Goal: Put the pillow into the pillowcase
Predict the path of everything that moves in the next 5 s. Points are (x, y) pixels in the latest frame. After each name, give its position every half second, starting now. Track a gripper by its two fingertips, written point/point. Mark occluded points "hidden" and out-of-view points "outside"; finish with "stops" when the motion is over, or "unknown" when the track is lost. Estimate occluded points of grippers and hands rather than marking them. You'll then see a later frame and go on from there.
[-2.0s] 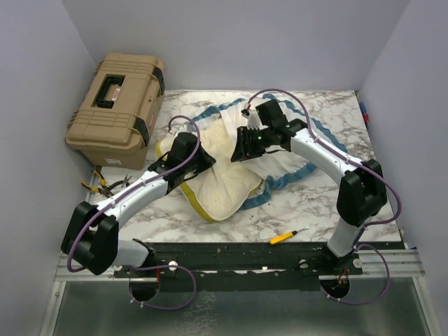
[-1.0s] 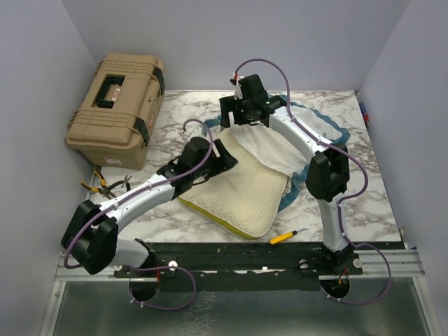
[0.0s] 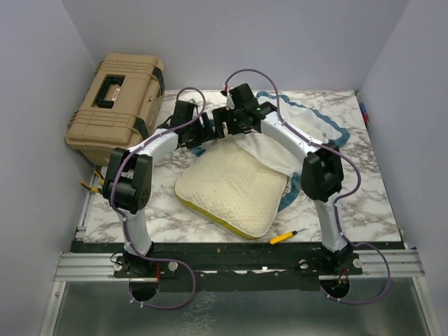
cream pillow with yellow edge: (249, 169) (249, 169) (249, 166) (252, 162) (254, 157) (256, 140) (251, 148) (249, 154) (243, 150) (228, 140) (217, 139)
blue and white pillowcase: (281, 144) (280, 143) (279, 142) (280, 141) (266, 131) (238, 127) (229, 130) (229, 131) (223, 131) (205, 130) (195, 134)
robot's left gripper: (201, 143)/(215, 137) (206, 130)/(219, 126) (213, 131)/(213, 131) (213, 137)/(213, 137) (208, 149)/(208, 149) (219, 170)/(219, 170) (216, 177)/(216, 177) (218, 180)/(218, 180) (218, 174)/(218, 174) (214, 180)/(214, 180) (216, 191)/(216, 191)
robot's right gripper: (215, 137)/(233, 132) (208, 153)/(225, 150) (218, 156)/(223, 155) (229, 150)/(229, 150) (236, 141)/(236, 141) (245, 132)/(245, 132) (237, 145)/(255, 144) (228, 169)/(244, 164) (225, 155)/(225, 155) (216, 137)/(216, 137) (207, 140)/(217, 142)

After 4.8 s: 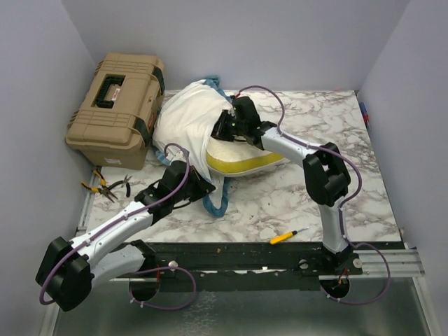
cream pillow with yellow edge: (215, 134) (219, 147) (221, 157) (213, 151) (211, 151) (217, 152) (220, 152) (226, 153) (227, 145) stops
blue and white pillowcase: (195, 133) (195, 136) (194, 139) (190, 139) (189, 139) (190, 140) (193, 138) (208, 132) (227, 120) stops
robot's left gripper: (215, 189)/(215, 189) (217, 195)/(217, 195) (217, 197)/(217, 197) (216, 198)/(216, 198) (220, 204)/(224, 202) (219, 196)/(236, 194) (185, 182)/(203, 171) (212, 162)/(228, 155) (193, 143)/(214, 138) (230, 162)/(251, 161) (244, 171)/(265, 170)
robot's right gripper: (207, 134)/(208, 134) (219, 145)/(236, 144) (222, 179)/(225, 178) (210, 157)/(210, 157) (214, 154)/(221, 158) (248, 142)/(265, 147) (262, 141)/(279, 147) (267, 169)/(276, 174) (242, 174)/(258, 179) (274, 154)/(289, 163) (274, 150)/(280, 154)

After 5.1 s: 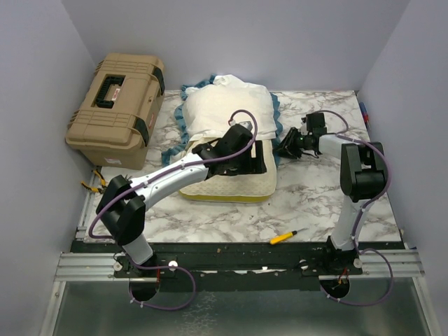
cream pillow with yellow edge: (228, 144) (228, 144) (227, 142) (212, 132) (211, 133) (211, 134) (213, 133) (213, 140) (216, 150) (216, 141) (219, 141)
blue and white pillowcase: (226, 120) (226, 120) (225, 120) (215, 114) (215, 114) (215, 115) (217, 122) (219, 127) (221, 127) (222, 129) (225, 135)
robot's left gripper: (245, 171)/(266, 170) (256, 173)/(275, 171) (257, 166)/(257, 166) (236, 151)/(236, 151) (235, 152)/(235, 152) (234, 155)/(234, 155) (241, 149)/(241, 149) (227, 159)/(236, 158) (222, 178)/(240, 179) (239, 159)/(239, 159) (233, 159)/(236, 159)
robot's right gripper: (274, 151)/(278, 155) (273, 165)/(273, 165) (273, 172)/(273, 172) (271, 168)/(280, 175) (258, 149)/(265, 160) (252, 157)/(252, 157) (253, 180)/(253, 180) (254, 191)/(254, 191) (253, 191)/(253, 191) (257, 192)/(257, 192) (261, 196)/(263, 196)

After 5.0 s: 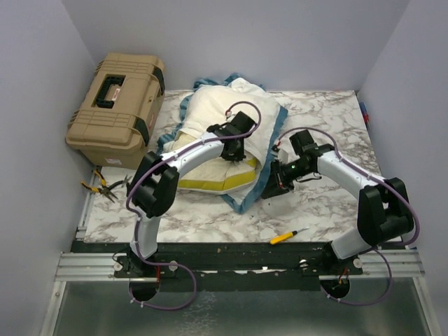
cream pillow with yellow edge: (219, 141) (216, 147) (214, 147) (214, 143) (214, 131) (220, 121) (222, 119) (230, 110) (242, 91) (255, 120) (258, 150)
blue and white pillowcase: (225, 135) (225, 135) (225, 135) (225, 136) (224, 138) (222, 138) (222, 136) (226, 128) (225, 110) (229, 145) (225, 158)
robot's left gripper: (234, 158)/(236, 158) (190, 163)/(208, 158) (142, 178)/(161, 167) (138, 187)/(156, 173) (156, 195)/(170, 181) (188, 197)/(202, 185) (204, 170)/(215, 159) (213, 152)/(213, 152) (228, 70)/(228, 70) (284, 51)/(284, 51) (321, 118)/(321, 118)
robot's right gripper: (261, 196)/(263, 197) (244, 179)/(259, 176) (194, 191)/(209, 172) (190, 197)/(201, 181) (196, 157)/(197, 157) (232, 115)/(232, 115) (229, 115)/(230, 115) (240, 109)/(241, 109) (256, 70)/(256, 70) (268, 89)/(268, 89) (269, 157)/(269, 157)

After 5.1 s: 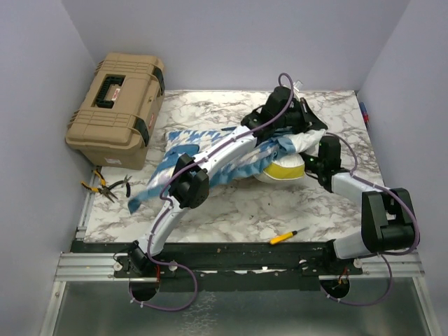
cream pillow with yellow edge: (258, 157) (252, 132) (249, 145) (245, 154) (245, 152) (241, 149) (238, 149) (236, 154) stops
blue and white pillowcase: (224, 160) (238, 118) (225, 140) (219, 153) (218, 153) (220, 151) (221, 150) (221, 155) stops
robot's left gripper: (327, 126)/(327, 126) (344, 128)/(344, 128) (308, 164)/(310, 164) (266, 142)/(284, 141) (244, 151)/(257, 147) (301, 107)/(301, 107) (309, 130)/(323, 130) (257, 149)/(277, 149) (285, 159)/(285, 159) (264, 149)/(283, 152) (265, 170)/(266, 171)
robot's right gripper: (268, 164)/(268, 164) (267, 155)/(267, 155) (280, 153)/(280, 153) (278, 157)/(278, 158) (277, 157)/(277, 157) (271, 145)/(271, 145) (264, 149)/(264, 149) (262, 153)/(262, 153) stops

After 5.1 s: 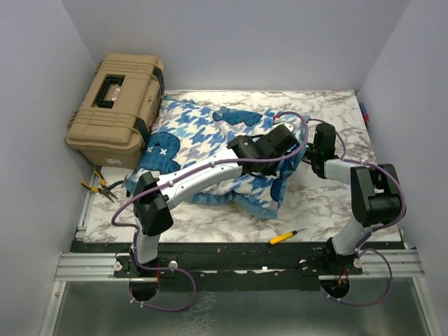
cream pillow with yellow edge: (236, 155) (234, 155) (244, 146) (280, 119) (319, 97) (275, 138) (257, 144) (260, 137) stops
blue and white pillowcase: (221, 156) (219, 158) (229, 157) (273, 132) (324, 107) (274, 144) (265, 153) (269, 147) (268, 149) (267, 152) (266, 154)
robot's left gripper: (269, 168)/(269, 168) (281, 161)/(281, 161) (274, 163)/(274, 163) (338, 103)/(338, 103) (350, 86)/(350, 86) (261, 179)/(261, 179) (239, 173)/(239, 173) (222, 192)/(234, 186) (200, 196)/(216, 189) (221, 184)/(236, 179) (245, 174)/(245, 174)
robot's right gripper: (263, 153)/(263, 153) (255, 148)/(255, 148) (243, 154)/(243, 155) (302, 80)/(303, 80) (319, 50)/(319, 50) (250, 162)/(250, 162) (233, 153)/(234, 153) (239, 150)/(256, 150) (252, 150)/(268, 149) (262, 148)/(275, 146) (267, 145)/(267, 145)

